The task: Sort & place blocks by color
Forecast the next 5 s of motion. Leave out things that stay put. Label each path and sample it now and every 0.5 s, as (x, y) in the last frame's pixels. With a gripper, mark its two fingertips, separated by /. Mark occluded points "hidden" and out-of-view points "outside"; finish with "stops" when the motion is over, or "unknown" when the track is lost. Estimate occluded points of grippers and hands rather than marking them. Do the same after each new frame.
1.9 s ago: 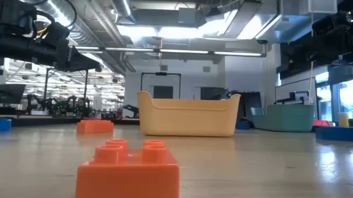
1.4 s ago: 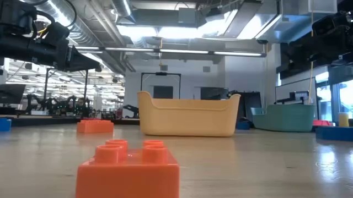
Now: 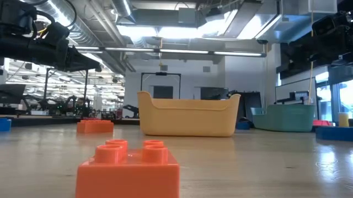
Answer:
robot's left gripper: (98, 67)/(100, 65) (98, 67)/(100, 65) (94, 42)/(95, 40) (88, 46)/(90, 42) (101, 37)/(103, 26) (101, 42)/(106, 31) (103, 47)/(112, 40) (87, 81)/(94, 78) (93, 100)/(103, 101) (97, 99)/(107, 99) (96, 104)/(102, 102)
robot's right gripper: (302, 39)/(285, 49) (302, 39)/(285, 49) (302, 39)/(285, 49) (302, 39)/(285, 49) (302, 39)/(285, 49) (318, 32)/(295, 44) (326, 29)/(300, 42) stops

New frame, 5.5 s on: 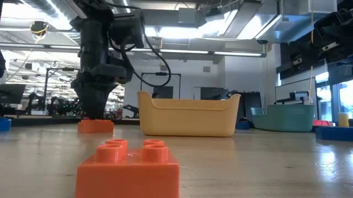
orange toy brick: (95, 127) (96, 127) (97, 126) (98, 124) (101, 125) (106, 126) (111, 127) (114, 128) stops
robot's left gripper: (93, 120)/(98, 119) (96, 119)/(101, 119) (94, 121)/(97, 123) (91, 125)/(94, 127) (87, 130)/(89, 131) (93, 125)/(95, 125) (99, 114)/(99, 114) (109, 103)/(110, 103) (95, 102)/(98, 101) (108, 103)/(112, 101) (106, 116)/(111, 114)
robot's right gripper: (326, 27)/(300, 42) (326, 27)/(300, 42) (326, 27)/(300, 42) (326, 27)/(300, 42) (325, 26)/(301, 42) (325, 26)/(301, 42) (325, 26)/(301, 42) (325, 26)/(301, 42) (325, 26)/(301, 42) (325, 26)/(301, 42) (335, 21)/(306, 38)

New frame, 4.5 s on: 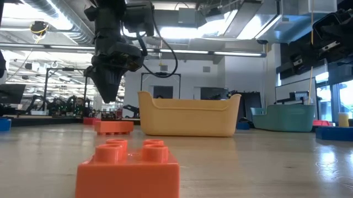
orange toy brick: (114, 128) (114, 128) (114, 128) (122, 128) (125, 128) (124, 128) (126, 129) stops
robot's left gripper: (108, 103)/(112, 101) (106, 116)/(111, 114) (109, 116)/(113, 115) (109, 130)/(113, 130) (110, 133)/(110, 133) (103, 129)/(103, 129) (115, 66)/(115, 65) (116, 68)/(116, 59) (120, 66)/(112, 61) (117, 97)/(108, 96) (121, 114)/(112, 113)
robot's right gripper: (325, 26)/(301, 42) (335, 21)/(306, 38) (334, 22)/(306, 38) (335, 21)/(306, 37) (334, 21)/(306, 37) (333, 20)/(306, 37) (333, 20)/(306, 36) (333, 20)/(306, 36) (334, 19)/(306, 36) (338, 18)/(309, 35) (338, 18)/(309, 35)

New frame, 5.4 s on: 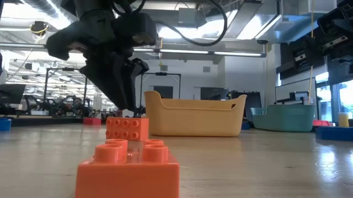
orange toy brick: (127, 129) (127, 129) (120, 130) (128, 131) (134, 131) (127, 127) (137, 129) (143, 130) stops
robot's left gripper: (131, 109)/(123, 109) (124, 112)/(115, 112) (122, 126)/(113, 126) (119, 136)/(109, 136) (116, 142)/(111, 143) (110, 131)/(110, 131) (115, 125)/(114, 125) (117, 125)/(113, 125) (122, 123)/(114, 125) (127, 116)/(118, 118) (136, 114)/(125, 115)

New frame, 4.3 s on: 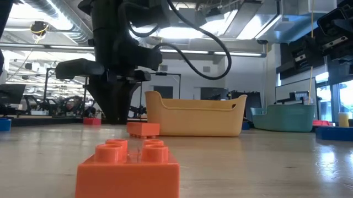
orange toy brick: (143, 130) (142, 130) (141, 130) (140, 130) (143, 130) (146, 130) (142, 127) (152, 108) (175, 77) (193, 58) (196, 84)
yellow plastic basket: (195, 115) (195, 115) (195, 115) (195, 115) (198, 115) (201, 115) stops
robot's left gripper: (122, 122)/(114, 124) (132, 114)/(121, 116) (134, 118)/(122, 119) (130, 124)/(118, 125) (133, 125)/(122, 126) (134, 133)/(122, 134) (132, 133)/(131, 133) (125, 101)/(125, 101) (165, 48)/(165, 48) (194, 58)/(194, 58) (193, 88)/(193, 88)
robot's right gripper: (338, 19)/(308, 35) (338, 19)/(308, 36) (337, 19)/(308, 36) (337, 19)/(308, 36) (337, 19)/(308, 36) (337, 19)/(308, 36) (337, 19)/(308, 36) (337, 19)/(308, 36) (343, 15)/(314, 35) (306, 10)/(288, 27) (284, 38)/(281, 48)

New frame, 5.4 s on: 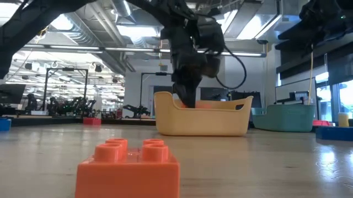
robot's left gripper: (192, 113)/(192, 113) (189, 120)/(190, 119) (188, 118)/(190, 117) (194, 109)/(196, 108) (196, 109)/(198, 108) (196, 116)/(199, 115) (202, 119)/(205, 118) (205, 118)/(207, 116) (202, 121)/(204, 121) (205, 120)/(206, 120) (202, 122)/(205, 123)

